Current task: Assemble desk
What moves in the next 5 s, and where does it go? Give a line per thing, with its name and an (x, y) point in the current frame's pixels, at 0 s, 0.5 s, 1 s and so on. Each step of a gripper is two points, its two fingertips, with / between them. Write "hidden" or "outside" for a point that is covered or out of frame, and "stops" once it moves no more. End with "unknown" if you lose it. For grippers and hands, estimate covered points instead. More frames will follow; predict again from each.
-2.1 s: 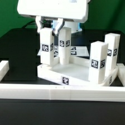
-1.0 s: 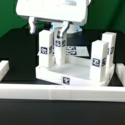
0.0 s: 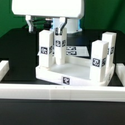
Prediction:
gripper: (34, 33)/(56, 34) (33, 33)/(54, 34) (34, 36)/(54, 37) (40, 37)/(49, 38) (40, 37)/(49, 38) (42, 37)/(47, 39) (45, 37)/(45, 40) (46, 37)/(46, 41) (42, 36)/(50, 42) (38, 37)/(56, 41) (36, 39)/(58, 41)

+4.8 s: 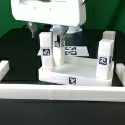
gripper: (37, 38)/(59, 41) (35, 41)/(58, 42) (41, 41)/(52, 42) (41, 41)/(50, 43) (42, 41)/(46, 43) (44, 41)/(45, 44) (45, 40)/(47, 45) (40, 40)/(51, 45) (38, 41)/(55, 44) (35, 43)/(57, 44) (33, 43)/(55, 44)

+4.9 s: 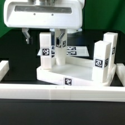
white desk top with legs: (77, 71) (75, 71) (74, 71) (74, 71) (75, 71) (76, 71) (76, 71) stops
gripper: (32, 43)/(56, 44) (39, 43)/(49, 44) (39, 43)/(49, 44) (40, 43)/(46, 45) (44, 43)/(45, 46) (45, 43)/(46, 48) (41, 43)/(50, 49) (39, 43)/(56, 48) (37, 44)/(59, 47) (34, 45)/(57, 46) (41, 45)/(51, 46)

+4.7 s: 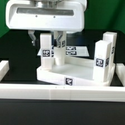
gripper: (39, 45)/(53, 46) (41, 45)/(51, 46) (43, 45)/(51, 47) (45, 45)/(51, 47) (46, 46)/(48, 48) (47, 46)/(46, 48) (47, 44)/(49, 49) (43, 44)/(53, 49) (39, 45)/(58, 48) (36, 45)/(59, 47) (42, 46)/(52, 46)

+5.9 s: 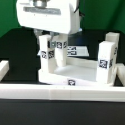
gripper: (43, 45)/(50, 47) (44, 45)/(47, 47) (45, 45)/(47, 48) (42, 44)/(53, 49) (38, 44)/(56, 48) (36, 45)/(59, 47) (36, 44)/(60, 45) (40, 44)/(55, 44) (42, 44)/(53, 44) (42, 43)/(50, 45) (42, 42)/(49, 44)

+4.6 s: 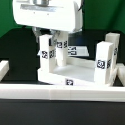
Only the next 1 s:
gripper: (43, 43)/(51, 45) (42, 42)/(49, 44) (44, 37)/(57, 41)

